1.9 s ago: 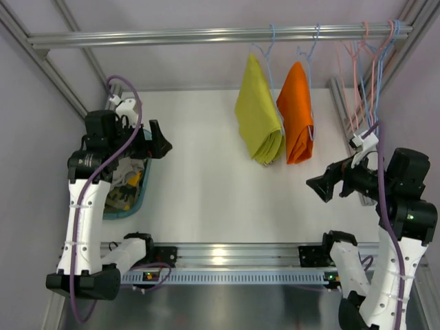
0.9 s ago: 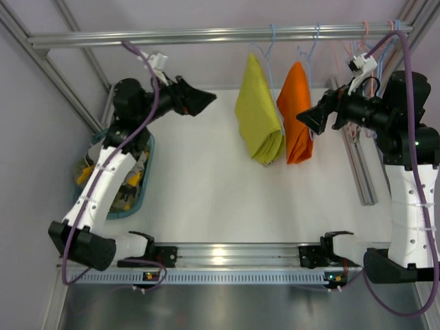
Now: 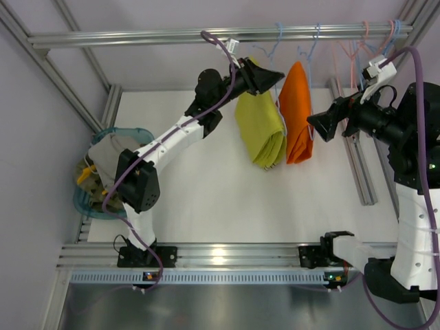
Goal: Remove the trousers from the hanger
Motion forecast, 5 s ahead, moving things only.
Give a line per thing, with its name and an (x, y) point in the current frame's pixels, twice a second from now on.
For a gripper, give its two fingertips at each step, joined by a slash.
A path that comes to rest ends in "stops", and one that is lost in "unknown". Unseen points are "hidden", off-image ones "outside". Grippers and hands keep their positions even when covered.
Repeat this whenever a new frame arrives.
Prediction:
yellow-green trousers: (261, 118) (265, 112) (265, 112) (267, 119) (265, 114) (255, 128) (243, 135) (240, 136) (239, 141) (238, 142) (246, 133)
blue wire hanger: (272, 82) (275, 80) (276, 80) (278, 82) (277, 77) (263, 92) (250, 101) (245, 104) (243, 107) (246, 106) (254, 95)
robot's left gripper: (277, 72)/(283, 73) (273, 87)/(279, 87) (281, 92)/(286, 92) (287, 92)/(287, 92) (284, 85)/(284, 85) (271, 105)/(271, 105) (257, 116)/(257, 116) (254, 119)/(254, 119) (244, 117)/(250, 123) (201, 142)/(216, 161) (215, 152)/(227, 171)
robot's right gripper: (309, 117)/(334, 104) (308, 119)/(333, 106) (308, 120)/(333, 107) (309, 120)/(334, 107) (307, 121)/(332, 108) (298, 117)/(318, 107) (263, 103)/(275, 97) (238, 99)/(241, 98) (233, 102)/(233, 102) (238, 98)/(238, 98) (246, 81)/(246, 81)

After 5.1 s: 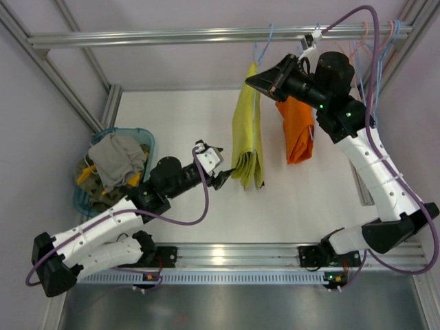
yellow-green trousers: (247, 131) (248, 135) (247, 133) (243, 127) (241, 124) (243, 126) (235, 130) (221, 91) (191, 78) (75, 108) (57, 192)
blue wire hanger: (256, 91) (254, 95) (253, 94) (251, 91) (250, 89) (250, 92) (245, 103) (246, 101) (238, 110) (237, 109) (237, 104)
robot's left gripper: (222, 149)/(235, 168) (231, 135)/(246, 152) (231, 133)/(248, 149) (226, 130)/(240, 141) (229, 132)/(237, 139) (237, 132)/(237, 133) (232, 120)/(233, 120) (218, 69)/(218, 69) (165, 22)/(166, 22) (48, 78)/(48, 78) (26, 161)/(26, 161)
robot's right gripper: (247, 80)/(247, 80) (246, 82)/(246, 82) (245, 82)/(245, 82) (244, 78)/(244, 78) (243, 77)/(243, 77) (242, 77)/(242, 77) (239, 95)/(239, 95) (240, 107)/(240, 107) (240, 113)/(240, 113) (240, 114)/(240, 114) (240, 109)/(240, 109)

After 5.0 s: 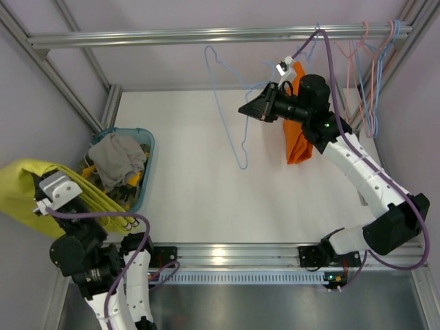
yellow-green trousers: (56, 198) (75, 188) (80, 182) (107, 167) stops
blue wire hanger: (236, 104) (235, 105) (233, 107) (237, 109) (261, 116) (302, 117) (348, 122) (343, 107) (340, 82) (344, 79) (349, 81)
robot's left gripper: (31, 164)/(31, 164) (47, 166)/(48, 165) (52, 152)/(52, 151) (98, 128)/(99, 129) (107, 118)/(136, 124) (131, 103)/(156, 115) (143, 104)/(166, 116) (147, 103)/(169, 116) (145, 105)/(168, 118) (144, 109)/(168, 121) (144, 111)/(168, 122)
robot's right gripper: (239, 110)/(239, 110) (238, 111)/(238, 111) (236, 112)/(236, 112) (240, 115)/(240, 115) (269, 132)/(269, 132) (308, 137)/(308, 137) (350, 143)/(350, 143) (344, 118)/(344, 118) (344, 83)/(344, 83) (342, 74)/(342, 74) (340, 73)/(344, 74)

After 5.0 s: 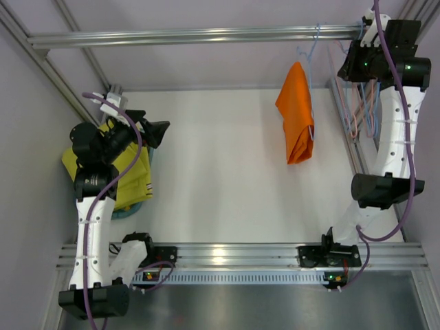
orange trousers: (296, 114) (296, 114) (296, 114) (296, 114) (296, 114) (296, 114) (290, 117) (282, 118) (278, 108) (272, 123) (256, 130)
blue wire hanger: (309, 83) (309, 83) (309, 83) (309, 83) (308, 83) (307, 83) (304, 84) (297, 80) (298, 75) (286, 96) (270, 101)
robot's left gripper: (144, 111)/(168, 122) (145, 111)/(168, 122) (149, 119)/(170, 122) (150, 126)/(171, 129) (146, 121)/(167, 124) (144, 120)/(166, 123) (143, 119)/(166, 123) (142, 117)/(165, 120) (143, 119)/(166, 124) (156, 132)/(176, 147) (219, 142)/(233, 166)
robot's right gripper: (340, 73)/(344, 74) (333, 84)/(355, 84) (317, 122)/(342, 116) (307, 114)/(328, 110) (299, 81)/(313, 84) (286, 88)/(289, 89) (284, 84)/(284, 84) (276, 79)/(276, 79) (276, 74)/(276, 74) (265, 96)/(265, 96) (251, 101)/(251, 101)

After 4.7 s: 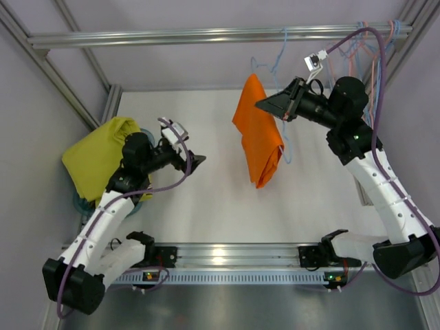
orange trousers: (258, 131) (256, 128) (260, 120) (253, 121) (243, 124) (235, 124) (220, 90) (184, 76) (95, 109) (58, 169) (77, 199)
blue wire hanger: (274, 101) (268, 99) (269, 91) (268, 90) (262, 99) (258, 108) (257, 125) (258, 132) stops
robot's left gripper: (188, 137)/(204, 156) (237, 137)/(253, 162) (248, 137)/(267, 157) (250, 138)/(253, 140) (240, 121)/(241, 122) (233, 103)/(234, 104) (214, 33)/(216, 34) (162, 18)/(165, 18) (34, 46)/(37, 45) outside (12, 161)/(14, 159)
robot's right gripper: (256, 103)/(256, 103) (246, 99)/(246, 99) (249, 88)/(249, 88) (248, 88)/(248, 88) (247, 95)/(247, 95) (247, 103)/(247, 103) (249, 127)/(249, 127) (250, 133)/(250, 133) stops

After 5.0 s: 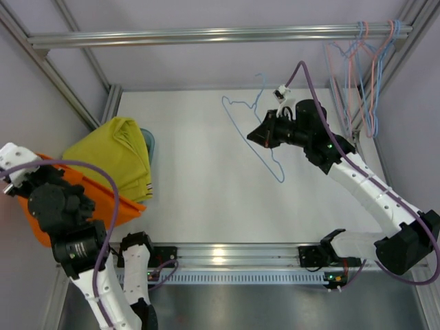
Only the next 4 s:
orange trousers: (76, 201) (96, 178) (107, 168) stops
blue wire hanger: (256, 131) (257, 131) (266, 133) (294, 130) (328, 97) (337, 82) stops
robot's left gripper: (12, 161)/(14, 159) (61, 118)/(62, 117) (109, 125)/(117, 124) (108, 111)/(135, 111) (119, 106)/(145, 107) (121, 108)/(146, 108) (122, 112)/(147, 112) (128, 123)/(151, 122) (138, 132)/(160, 137)
robot's right gripper: (248, 136)/(248, 136) (249, 135)/(249, 135) (256, 141)/(256, 141) (286, 137)/(286, 137) (320, 97)/(320, 97) (324, 85)/(324, 85) (319, 88)/(329, 89) (320, 104)/(347, 102) (283, 152)/(298, 140)

